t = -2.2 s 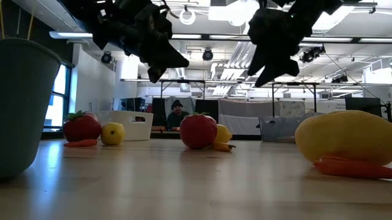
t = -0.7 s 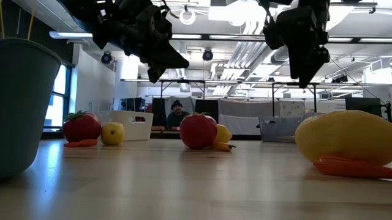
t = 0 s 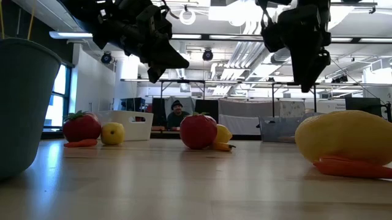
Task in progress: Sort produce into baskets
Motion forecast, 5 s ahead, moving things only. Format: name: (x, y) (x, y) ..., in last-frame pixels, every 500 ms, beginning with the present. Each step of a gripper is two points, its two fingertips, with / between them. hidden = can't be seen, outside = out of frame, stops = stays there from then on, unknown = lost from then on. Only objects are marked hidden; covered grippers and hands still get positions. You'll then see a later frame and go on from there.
red-orange carrot: (354, 169) (354, 169) (354, 169) (354, 169) (354, 169) (354, 169) (354, 169) (354, 169) (354, 169) (354, 169) (294, 85)
large yellow lemon: (347, 139) (347, 139) (347, 139) (347, 139) (347, 139) (347, 139) (347, 139) (313, 139) stops
robot's right gripper: (298, 84)/(305, 93) (270, 65)/(272, 80) (266, 75)/(271, 92) (303, 87)/(305, 99) (369, 17)/(384, 58) outside outside (340, 149)/(358, 159) (344, 164)/(351, 166) (361, 182)/(362, 182) (302, 57)/(302, 59)

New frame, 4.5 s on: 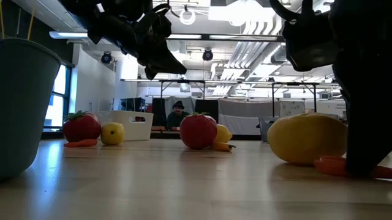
red-orange carrot: (354, 169) (294, 85) (273, 81) hidden hidden hidden hidden hidden hidden hidden hidden
robot's left gripper: (186, 72)/(186, 72) (186, 72)/(186, 72) (186, 72)/(186, 72) (184, 78)/(184, 78) (181, 82)/(181, 82) (176, 88)/(176, 88) (175, 89)/(175, 89) (173, 93)/(173, 93) stops
robot's right gripper: (361, 182)/(362, 182) (302, 57)/(302, 59) (271, 85)/(271, 85) (289, 109)/(289, 109) (303, 129)/(303, 129) (292, 122)/(299, 122) (236, 98)/(246, 103) (220, 119)/(232, 123) (218, 139)/(229, 142) (225, 134)/(226, 134) (265, 100)/(265, 100)

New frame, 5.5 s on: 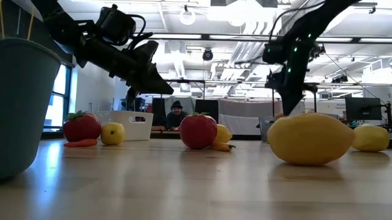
robot's right gripper: (287, 115)/(287, 115) (282, 130)/(284, 130) (279, 106)/(287, 107) (292, 84)/(299, 87) (306, 96)/(315, 98) (304, 124)/(312, 123) (288, 129)/(294, 129) (295, 119)/(296, 119) (295, 116)/(293, 115) (302, 139)/(295, 135) (310, 151)/(302, 146)

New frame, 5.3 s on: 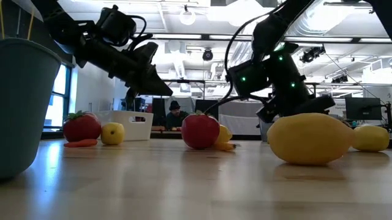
red-orange carrot: hidden hidden hidden hidden (298, 101) (283, 108) hidden hidden hidden hidden hidden
robot's left gripper: (172, 94)/(172, 94) (172, 95)/(172, 95) (172, 95)/(172, 95) (172, 95)/(172, 95) (172, 95)/(172, 95) (172, 95)/(172, 95) (172, 94)/(172, 94) (172, 94)/(172, 94) (176, 91)/(176, 91) (170, 94)/(170, 94) (140, 85)/(140, 85)
robot's right gripper: (324, 149)/(317, 145) (331, 147)/(324, 146) (332, 144)/(332, 144) (325, 124)/(325, 124) (290, 88)/(290, 88) (282, 107)/(282, 107) (282, 117)/(284, 117) (280, 116)/(286, 117) (272, 86)/(273, 86) (243, 87)/(243, 87) (242, 90)/(242, 90)

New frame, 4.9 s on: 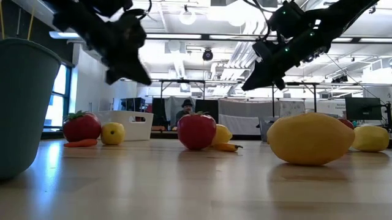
orange carrot with dark stem: (225, 147) (225, 147) (225, 147) (225, 147) (224, 147) (223, 147) (233, 134) (267, 90) (276, 98) hidden hidden
robot's left gripper: (151, 84)/(151, 84) (98, 79)/(98, 79) (70, 99)/(70, 99) (83, 83)/(83, 83) (100, 70)/(100, 70) (103, 76)/(103, 76) (114, 79)/(114, 79) (141, 63)/(141, 63) (141, 66)/(141, 66) (128, 75)/(128, 75) (97, 87)/(98, 85)
robot's right gripper: (242, 90)/(242, 90) (242, 90)/(242, 90) (243, 92)/(243, 92) (247, 80)/(247, 84) (236, 111)/(243, 119) (220, 151)/(228, 152) (237, 137)/(237, 137) (272, 91)/(272, 91) (281, 98)/(281, 98) (288, 123)/(289, 123) (289, 123)/(293, 123)

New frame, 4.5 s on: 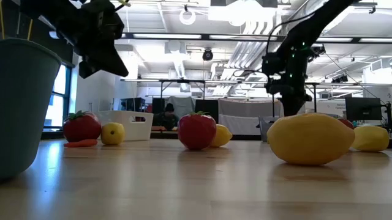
red-orange carrot: (81, 144) (81, 144) (81, 144) (82, 144) (82, 144) (82, 144) (88, 132) (112, 75) hidden hidden hidden
robot's left gripper: (128, 75)/(128, 75) (97, 87)/(98, 85) (78, 98)/(78, 97) (61, 126)/(62, 126) (59, 146)/(67, 147) (68, 148)/(73, 148) (75, 142)/(75, 142) (101, 79)/(101, 79) (147, 14)/(147, 14) outside outside
robot's right gripper: (288, 123)/(289, 123) (289, 123)/(293, 123) (288, 104)/(293, 105) (288, 99)/(293, 100) (288, 99)/(294, 100) (288, 99)/(294, 100) (289, 99)/(294, 100) (270, 87)/(275, 93) (221, 28)/(222, 41) outside outside

